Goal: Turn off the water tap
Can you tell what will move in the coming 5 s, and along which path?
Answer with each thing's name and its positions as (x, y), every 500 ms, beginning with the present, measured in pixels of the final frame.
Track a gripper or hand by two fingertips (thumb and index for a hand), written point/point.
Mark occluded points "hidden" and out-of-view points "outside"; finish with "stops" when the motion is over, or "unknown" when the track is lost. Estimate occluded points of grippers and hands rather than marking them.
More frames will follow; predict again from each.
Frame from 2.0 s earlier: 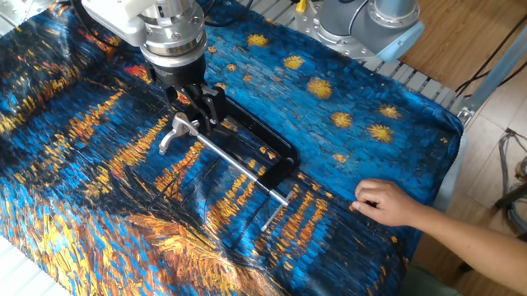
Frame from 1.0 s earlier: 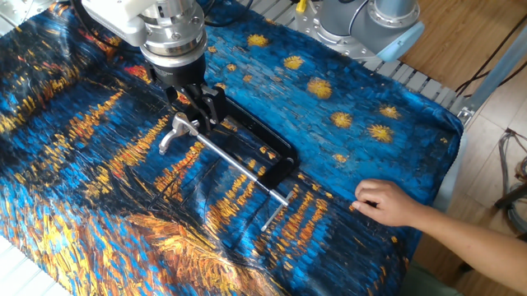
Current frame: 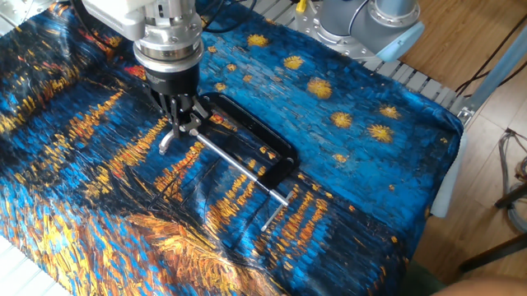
human hand: outside outside (298, 294)/(290, 294) (296, 294)/(288, 294) (294, 294)/(285, 294) (293, 294)/(284, 294) (292, 294)/(283, 294) (292, 294)/(283, 294) (292, 294)/(283, 294) (292, 294)/(283, 294) (285, 237)/(282, 219)
gripper: (182, 132)/(181, 132) (183, 135)/(183, 135) (186, 137)/(185, 136) (191, 133)/(191, 133) (190, 134)/(189, 134) (197, 123)/(196, 123) (204, 129)/(203, 129) (198, 142)/(197, 141) stops

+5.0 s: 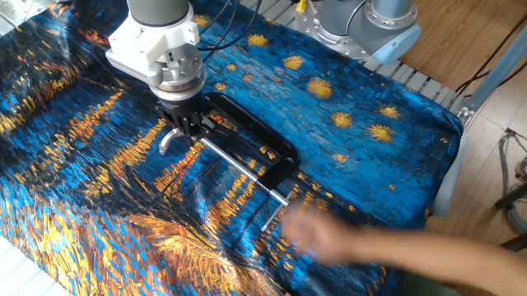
silver water tap: (176, 132) (176, 132) (175, 134) (175, 137) (177, 141) (179, 146) stops
human hand: (285, 237)/(282, 219) (262, 196)/(256, 175) (261, 197)/(256, 176) (261, 198)/(256, 177) (265, 201)/(259, 181) (268, 205)/(262, 185) (267, 206)/(260, 183) (273, 201)/(263, 186) (276, 190)/(271, 185) (276, 191)/(275, 187) (276, 191)/(277, 187)
gripper: (193, 142)/(193, 142) (193, 142)/(192, 141) (192, 141)/(191, 141) (194, 135)/(194, 134) (202, 125)/(201, 124) (205, 128)/(204, 127) (204, 130)/(204, 129) (204, 132)/(203, 132) (202, 138)/(201, 138) (200, 143)/(199, 143) (193, 145)/(193, 145)

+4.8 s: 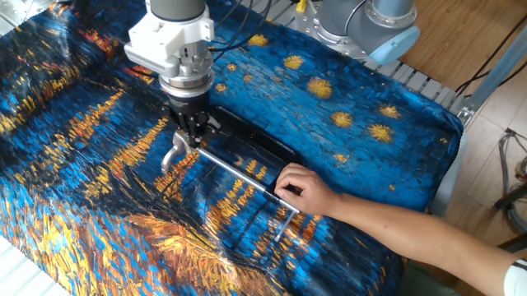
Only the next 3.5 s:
human hand: (276, 191)/(277, 187) (275, 190)/(277, 187) (275, 190)/(277, 187) (275, 190)/(277, 187) (275, 190)/(277, 187) (276, 193)/(276, 189) (309, 203)/(307, 195) (343, 198)/(340, 192)
gripper: (197, 145)/(196, 145) (187, 145)/(186, 145) (176, 144)/(176, 143) (170, 141)/(169, 141) (168, 139)/(168, 139) (181, 130)/(180, 130) (190, 108)/(190, 108) (193, 93)/(193, 93)

